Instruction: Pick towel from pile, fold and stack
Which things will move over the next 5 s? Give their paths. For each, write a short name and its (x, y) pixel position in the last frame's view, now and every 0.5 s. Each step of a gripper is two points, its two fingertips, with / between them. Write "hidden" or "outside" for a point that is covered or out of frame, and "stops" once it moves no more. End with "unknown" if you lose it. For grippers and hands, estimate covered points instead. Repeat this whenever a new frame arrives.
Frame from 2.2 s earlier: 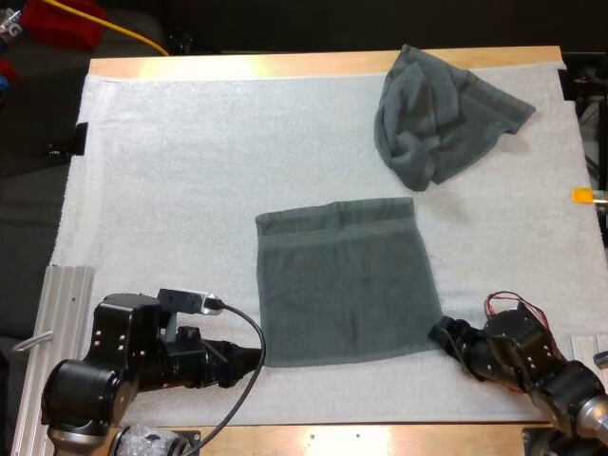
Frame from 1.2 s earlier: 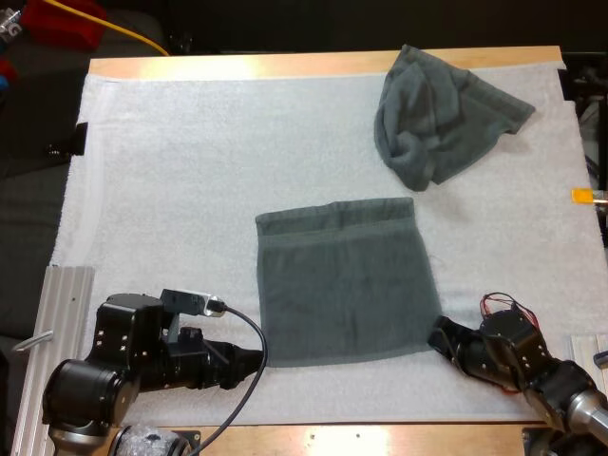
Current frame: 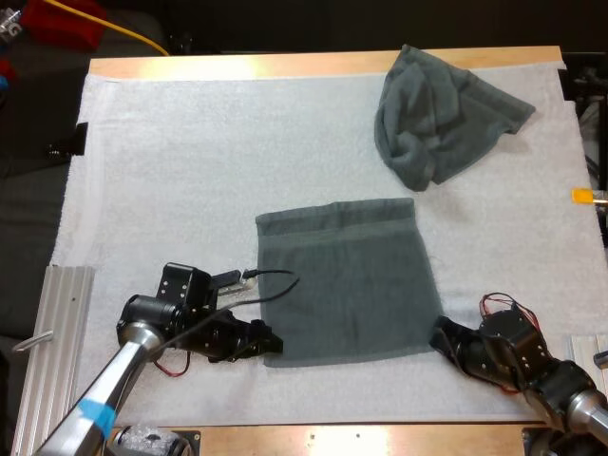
gray towel: (345, 284) (345, 284) (345, 284) (344, 285) (339, 300) (335, 303) (336, 282) (337, 273) (337, 269) stops
robot's left gripper: (261, 342)/(289, 331) (273, 350)/(298, 337) (279, 351)/(297, 340) (280, 351)/(280, 351) (261, 358)/(262, 358) (275, 361)/(275, 361) (289, 284)/(290, 284) (280, 251)/(281, 251) (271, 232)/(272, 232) (270, 240)/(271, 240) (263, 243)/(293, 236)
robot's right gripper: (439, 338)/(440, 338) (439, 338)/(440, 338) (439, 338)/(440, 338) (432, 331)/(433, 331) (426, 345)/(428, 345) (416, 340)/(417, 339) (413, 285)/(414, 285) (411, 254)/(412, 254) (410, 244)/(410, 245) (410, 237)/(411, 238) (387, 210)/(405, 217)

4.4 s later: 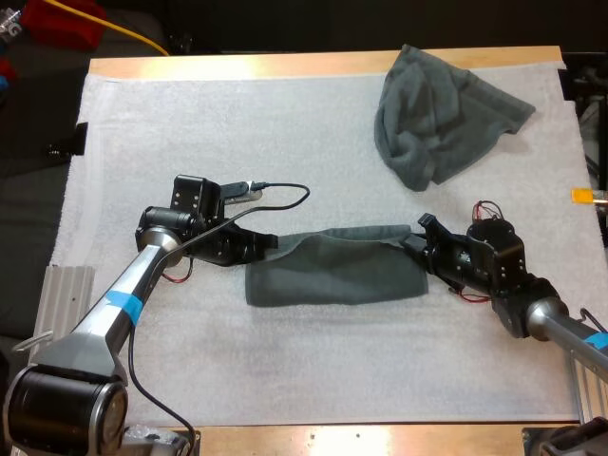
robot's left gripper: (270, 240)/(271, 240) (263, 246)/(293, 237) (253, 236)/(285, 233) (241, 251)/(274, 252) (234, 282)/(265, 288) (231, 288)/(263, 295) (233, 290)/(264, 297) (233, 292)/(264, 298) (232, 298)/(263, 304) stops
robot's right gripper: (410, 238)/(411, 238) (393, 214)/(409, 224) (390, 220)/(411, 224) (405, 253)/(431, 252) (430, 281)/(460, 277) (448, 287)/(486, 286) (432, 270)/(470, 266) (427, 247)/(458, 247) (414, 254)/(440, 256) (392, 267)/(418, 268) (390, 273)/(403, 274)

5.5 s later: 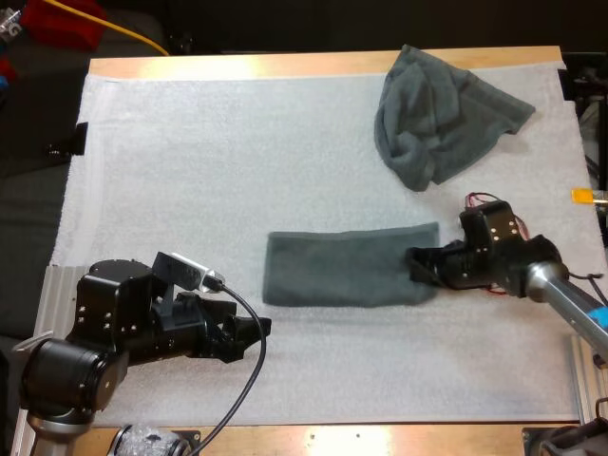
gray towel: (352, 268) (419, 276) (413, 275) (390, 274) (386, 277) stops
robot's right gripper: (419, 271)/(419, 271) (491, 278)/(492, 278) (460, 267)/(461, 267) (389, 272)/(390, 272) (377, 284)/(378, 284) (342, 287)/(378, 281) (313, 300)/(346, 290) (310, 299)/(342, 292) (327, 272)/(364, 262) (381, 286)/(422, 269) (423, 289)/(466, 268)

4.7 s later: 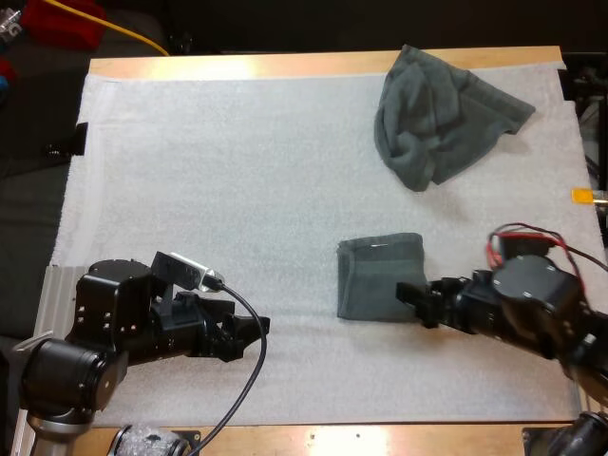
gray towel: (382, 278) (382, 278) (382, 278) (382, 278) (382, 278) (383, 278) (385, 278) (396, 279) (389, 266) (330, 252) (247, 261)
robot's left gripper: (241, 304)/(272, 313) (242, 299)/(273, 309) (252, 280)/(285, 287) (296, 266)/(329, 266) (333, 271)/(366, 266) (345, 283)/(375, 269) (368, 290)/(398, 271) (397, 289)/(417, 276) (410, 276)/(411, 276) (342, 239)/(343, 238) (240, 249)/(241, 249)
robot's right gripper: (398, 290)/(440, 271) (429, 290)/(473, 269) (437, 293)/(483, 274) (454, 292)/(505, 277) stops

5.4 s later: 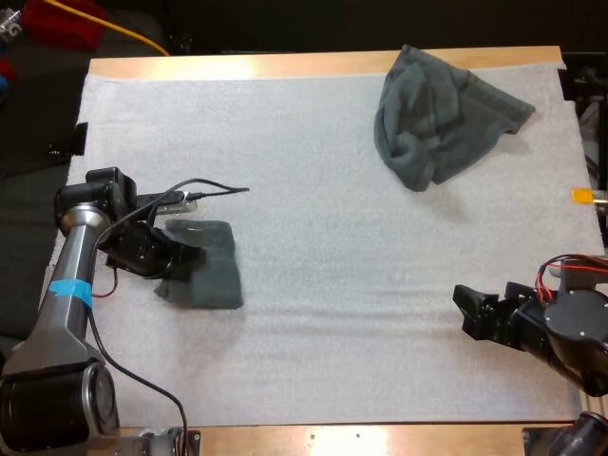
gray towel: (199, 265) (168, 265) (158, 272) stops
robot's left gripper: (189, 259)/(191, 259) (155, 255)/(157, 254) (112, 263)/(153, 260) (126, 255)/(167, 247) (147, 276)/(186, 267) (153, 272)/(186, 263) (134, 217)/(176, 206) (108, 216)/(158, 207) (129, 224)/(179, 222) (109, 241)/(166, 244) (93, 312)/(153, 318)
robot's right gripper: (454, 293)/(505, 276) (454, 293)/(505, 276) (453, 295)/(503, 277) (453, 295)/(503, 277) (453, 296)/(503, 276) (453, 296)/(503, 276) (457, 294)/(508, 269) (470, 282)/(524, 257) (528, 257)/(588, 241) (557, 269)/outside (581, 297)/outside

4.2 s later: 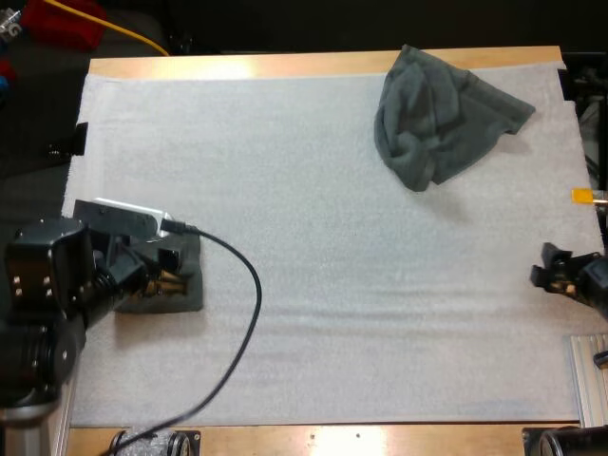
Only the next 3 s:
robot's left gripper: (132, 228)/(185, 230) (102, 269)/(161, 273) (90, 334)/(150, 340) (119, 375)/(173, 384) (121, 358)/(175, 367) (133, 321)/(185, 330) (138, 321)/(188, 329)
robot's right gripper: (550, 252)/outside (565, 279)/outside (590, 311)/outside (606, 358)/outside (603, 343)/outside (578, 318)/outside (568, 319)/outside

